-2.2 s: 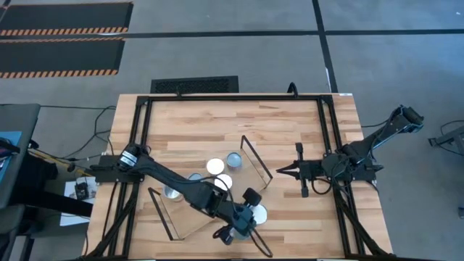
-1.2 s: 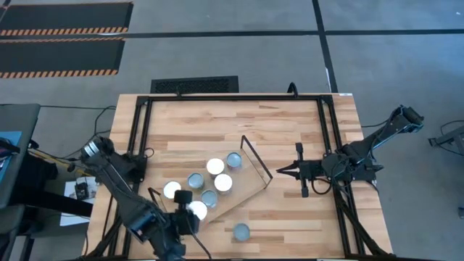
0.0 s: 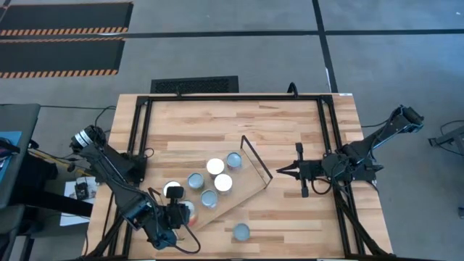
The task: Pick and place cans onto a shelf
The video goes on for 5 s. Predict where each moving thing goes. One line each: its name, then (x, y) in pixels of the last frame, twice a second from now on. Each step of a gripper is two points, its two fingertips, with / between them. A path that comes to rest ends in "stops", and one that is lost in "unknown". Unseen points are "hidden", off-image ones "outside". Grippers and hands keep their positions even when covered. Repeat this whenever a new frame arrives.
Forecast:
robot's left gripper: (188, 216)/(188, 218) (188, 211)/(188, 213) (185, 204)/(185, 206) (185, 202)/(185, 204) (193, 202)/(193, 203) (203, 188)/(203, 188) (197, 170)/(197, 170) (191, 164)/(191, 164) (188, 163)/(188, 163) (184, 157)/(184, 157) (181, 150)/(181, 150)
robot's right gripper: (277, 172)/(277, 172) (277, 172)/(277, 172) (278, 174)/(277, 174) (278, 174)/(278, 174) (278, 174)/(278, 174) (278, 180)/(278, 180) (267, 221)/(266, 218) (258, 236)/(254, 224) (255, 231)/(254, 230) (256, 236)/(253, 227) (251, 241)/(246, 232)

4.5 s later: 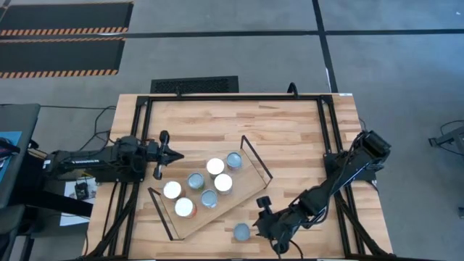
small can with silver lid: (241, 232) (241, 232) (242, 232) (244, 225) (244, 201) (244, 176) stops
robot's left gripper: (184, 157)/(184, 157) (181, 150)/(181, 150) stops
robot's right gripper: (256, 236)/(253, 227) (251, 241)/(246, 232) (252, 238)/(248, 233) (253, 234)/(253, 234) (245, 196)/(245, 196) (243, 187)/(243, 186) (244, 185)/(244, 184) (244, 183)/(243, 178) (245, 186)/(244, 179) (249, 186)/(249, 184) (259, 174)/(258, 174)

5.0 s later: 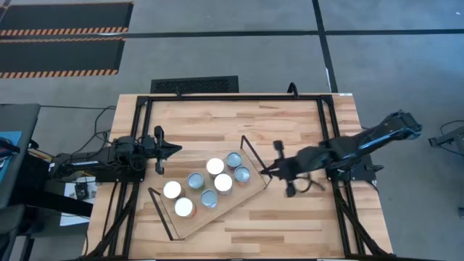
robot's right gripper: (259, 174)/(258, 174) (280, 145)/(280, 145) (291, 142)/(291, 142) (292, 138)/(292, 138) (291, 135)/(291, 135) (292, 131)/(292, 131) stops

